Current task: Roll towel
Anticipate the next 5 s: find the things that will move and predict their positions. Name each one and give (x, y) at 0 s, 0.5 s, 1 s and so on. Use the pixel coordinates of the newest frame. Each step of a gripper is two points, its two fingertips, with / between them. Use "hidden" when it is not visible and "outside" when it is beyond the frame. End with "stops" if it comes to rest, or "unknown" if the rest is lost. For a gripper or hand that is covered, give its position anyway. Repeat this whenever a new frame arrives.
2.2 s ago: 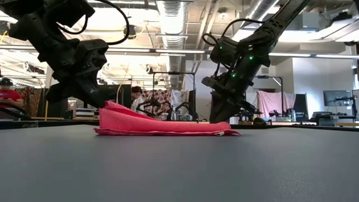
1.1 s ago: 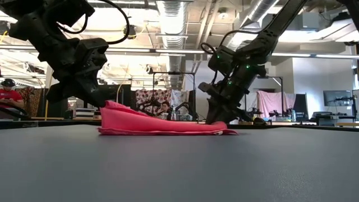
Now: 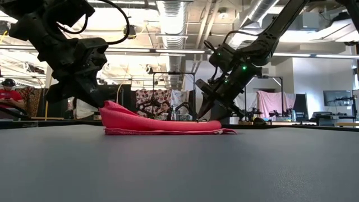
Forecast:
pink towel: (159, 125) (159, 125) (160, 124) (160, 124) (160, 123) (162, 116) (154, 113) (154, 112) (156, 110) (156, 106) (155, 104)
robot's left gripper: (103, 106)/(103, 106) (104, 106)/(104, 106) (104, 105)/(104, 105) (104, 106)/(104, 106) (107, 105)/(107, 105) (110, 98)/(110, 98) (99, 86)/(99, 86) (99, 88)/(99, 88) (99, 86)/(99, 86) (106, 76)/(106, 76) (101, 77)/(101, 77)
robot's right gripper: (198, 117)/(208, 123) (194, 124)/(204, 131) (189, 121)/(198, 128) (192, 122)/(193, 123) (187, 114)/(187, 114) (173, 90)/(173, 90) (178, 90)/(178, 91) (175, 84)/(175, 84) (171, 79)/(171, 80) (174, 68)/(174, 69) (175, 66)/(175, 66)

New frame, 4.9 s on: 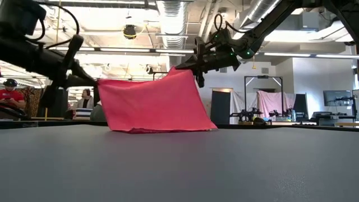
pink towel: (155, 104) (153, 102) (155, 91) (177, 48) (192, 18) (202, 53) (212, 88) (222, 123) (218, 124) (216, 128) (215, 131)
robot's left gripper: (99, 82)/(99, 82) (103, 67)/(103, 67) (108, 35)/(108, 35) outside outside outside (103, 19)/(103, 19) (105, 49)/(105, 49) (120, 36)/(120, 35) (124, 55)/(125, 51) (143, 64)/(145, 59)
robot's right gripper: (175, 66)/(175, 66) (176, 58)/(176, 59) (171, 48)/(171, 48) (206, 3)/(207, 4) outside (249, 9)/(249, 10) (260, 50)/(261, 50) (253, 72)/(254, 73) (244, 79)/(250, 81) (237, 81)/(250, 83) (263, 92)/(272, 96)

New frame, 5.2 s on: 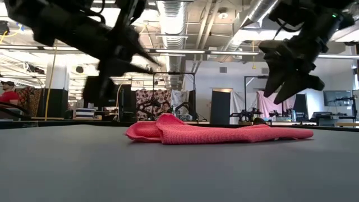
robot's left gripper: (162, 72)/(164, 66) (184, 76)/(185, 71) (174, 86)/(175, 83) (165, 89)/(165, 86) (171, 113)/(172, 107) (170, 111)/(172, 108) (165, 113)/(168, 111) (160, 134)/(164, 135) (165, 134)/(165, 134) stops
robot's right gripper: (266, 96)/(276, 103) (271, 100)/(281, 108) (265, 98)/(274, 105) (264, 97)/(273, 104) (264, 98)/(273, 104) (267, 100)/(276, 106) (267, 100)/(276, 106) (267, 100)/(276, 106) (265, 101)/(274, 108) (274, 122)/(285, 131) (279, 123)/(289, 133)

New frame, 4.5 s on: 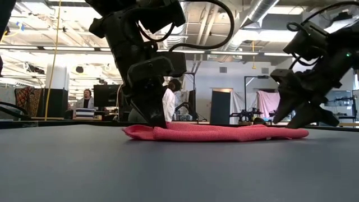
pink towel: (214, 132) (214, 132) (214, 132) (214, 132) (214, 132) (214, 127) (214, 120) (214, 115) (212, 123) (213, 126) (214, 126)
robot's left gripper: (164, 134)/(164, 134) (165, 134)/(165, 134) (164, 134)/(164, 134) (165, 134)/(165, 134) (165, 133)/(165, 133) (164, 134)/(164, 134) (165, 108)/(165, 108) (164, 106)/(164, 106) (167, 105)/(169, 104) (168, 105)/(170, 104) (168, 119)/(171, 119)
robot's right gripper: (274, 122)/(285, 131) (279, 123)/(289, 133) (280, 127)/(291, 135) (279, 122)/(290, 132) (270, 129)/(280, 137) (271, 133)/(272, 134) (262, 116)/(263, 117) (256, 95)/(256, 96) (260, 100)/(261, 101) stops

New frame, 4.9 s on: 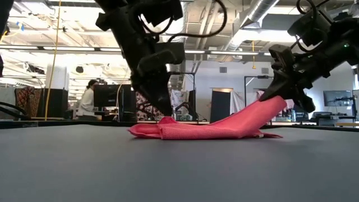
pink towel: (214, 127) (212, 123) (209, 118) (206, 113) (217, 96) (221, 64) (225, 28) (228, 22) (222, 55) (217, 82) (214, 105)
robot's left gripper: (169, 115)/(171, 115) (167, 121)/(169, 122) (168, 120)/(168, 120) (167, 70)/(167, 70) (166, 50)/(166, 50) outside outside outside outside (122, 9)/(122, 9) (134, 50)/(134, 50)
robot's right gripper: (260, 100)/(261, 102) (260, 100)/(261, 102) (260, 100)/(261, 102) (253, 92)/(254, 92) (245, 48)/(245, 49) (258, 4)/(258, 4) outside outside outside (272, 22)/(273, 23) (266, 70)/(266, 70)

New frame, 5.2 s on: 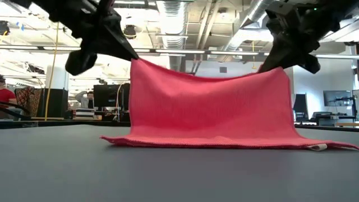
pink towel: (214, 112) (214, 116) (214, 118) (214, 123) (213, 121) (211, 119) (209, 117) (207, 117) (209, 120) (212, 125) (214, 128)
robot's left gripper: (139, 58)/(139, 58) (144, 66)/(144, 66) (147, 75)/(147, 75) (145, 84)/(145, 84) (150, 76)/(150, 76) (149, 71)/(149, 71) (145, 65)/(145, 65) (135, 66)/(135, 66) (133, 68)/(133, 68) (154, 86)/(154, 86) (142, 106)/(142, 106)
robot's right gripper: (262, 74)/(262, 74) (256, 79)/(257, 80) (253, 85)/(253, 85) (248, 98)/(248, 99) (238, 93)/(239, 94) (241, 90)/(241, 91) (241, 90)/(241, 91) (241, 88)/(242, 89) (247, 89)/(247, 90) (261, 94)/(262, 95) (264, 96)/(264, 97)

